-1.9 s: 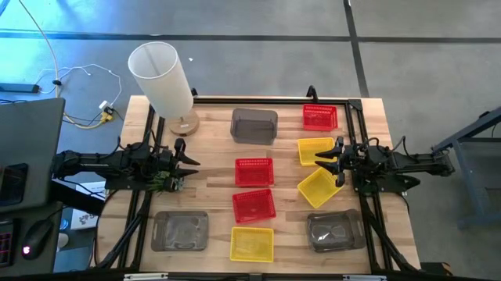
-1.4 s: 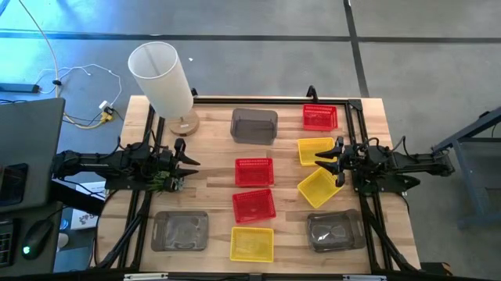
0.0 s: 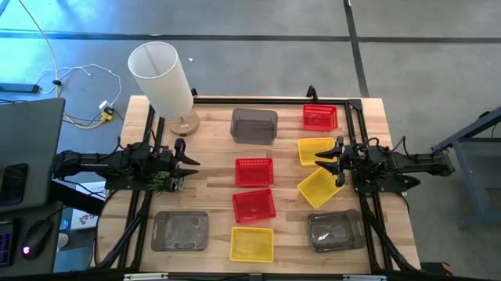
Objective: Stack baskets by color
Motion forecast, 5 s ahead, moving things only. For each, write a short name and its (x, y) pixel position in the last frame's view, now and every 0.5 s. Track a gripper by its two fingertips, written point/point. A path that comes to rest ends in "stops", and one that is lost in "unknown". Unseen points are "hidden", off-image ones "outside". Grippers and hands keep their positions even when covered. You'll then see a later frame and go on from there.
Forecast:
robot's right gripper: (314, 161)/(314, 155) (314, 161)/(314, 155) (314, 161)/(314, 155) (314, 161)/(314, 155) (319, 151)/(319, 146) (324, 134)/(327, 128) (327, 131)/(332, 123) (329, 121)/(337, 114) (326, 115)/(334, 108) (318, 117)/(325, 110) (313, 128)/(318, 120)

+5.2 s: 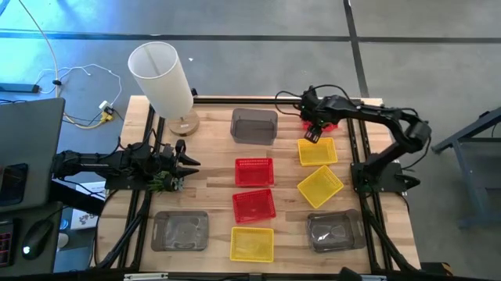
red plastic basket: (320, 118) (320, 118) (323, 117) (323, 114) (308, 115) (289, 120) (278, 125) (267, 131) (258, 146) (255, 157) (255, 161)
robot's right gripper: (314, 129)/(318, 121) (316, 131)/(320, 125) (319, 128)/(319, 127) (320, 125)/(320, 125) (302, 131)/(302, 131) (285, 137)/(285, 137) (272, 141)/(272, 141) (265, 146)/(265, 146) (259, 164)/(259, 164) (255, 175)/(255, 175) (255, 175)/(255, 175)

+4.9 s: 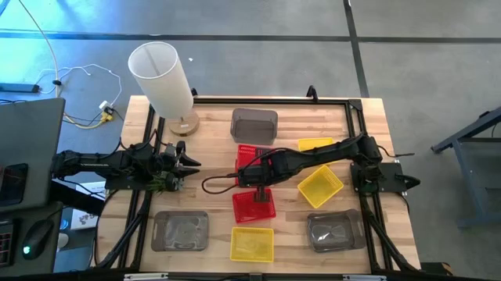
robot's left gripper: (201, 166)/(199, 171) (201, 166)/(199, 171) (201, 166)/(199, 171) (201, 166)/(199, 171) (201, 164)/(200, 170) (201, 164)/(200, 169) (199, 161)/(198, 166) (198, 159)/(198, 165) (194, 173)/(192, 178) (188, 177)/(187, 182) (187, 202)/(185, 207)
robot's right gripper: (255, 176)/(255, 176) (255, 179)/(255, 179) (256, 180)/(256, 180) (256, 180)/(256, 178) (255, 174)/(254, 166) (258, 158)/(259, 151) (281, 141)/(283, 134) (282, 134)/(284, 128) (288, 118)/(291, 112) (299, 112)/(305, 106) (302, 115)/(308, 109)

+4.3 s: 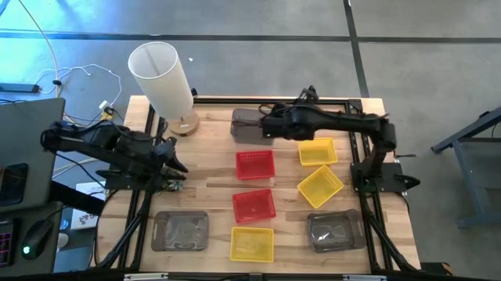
translucent gray basket: (180, 231) (180, 231) (180, 231) (180, 231) (180, 231) (182, 228) (189, 221) (202, 203) (214, 185) (223, 165) (230, 142)
robot's left gripper: (188, 172)/(187, 178) (188, 193)/(187, 198) (185, 209)/(184, 215) (184, 211)/(184, 217) (185, 209)/(185, 215) (187, 209)/(187, 210) (191, 203)/(191, 203) (199, 185)/(199, 185) (212, 164)/(212, 164) (216, 145)/(216, 145) (215, 127)/(215, 127)
robot's right gripper: (295, 109)/(299, 103) (302, 116)/(308, 110) (303, 116)/(309, 110) (302, 117)/(308, 111) (302, 118)/(308, 112) (302, 120)/(308, 114) (302, 118)/(308, 112) (300, 118)/(306, 112) (301, 115)/(308, 109) (299, 112)/(306, 107) (269, 120)/(274, 113)

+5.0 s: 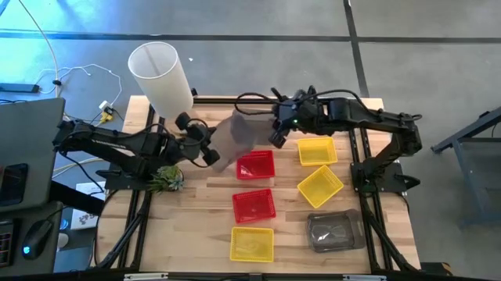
translucent gray basket: (230, 142) (228, 142) (226, 141) (225, 140) (225, 140) (225, 141) (226, 142) (228, 142) (243, 130) (255, 108) (264, 113)
robot's left gripper: (215, 127)/(215, 127) (208, 120)/(208, 120) (204, 125)/(204, 125) (203, 126)/(203, 126) (204, 126)/(204, 126) (205, 126)/(205, 126) (210, 127)/(210, 127) (213, 129)/(214, 132) (215, 123)/(220, 131) (209, 122)/(213, 129) (204, 123)/(208, 129)
robot's right gripper: (269, 120)/(274, 113) (255, 130)/(257, 122) (251, 136)/(253, 128) (234, 134)/(239, 120) (228, 134)/(233, 121) (233, 128)/(239, 117) (238, 122)/(238, 121) (240, 119)/(240, 119) (255, 107)/(255, 107) (270, 84)/(270, 84) (273, 97)/(273, 97)

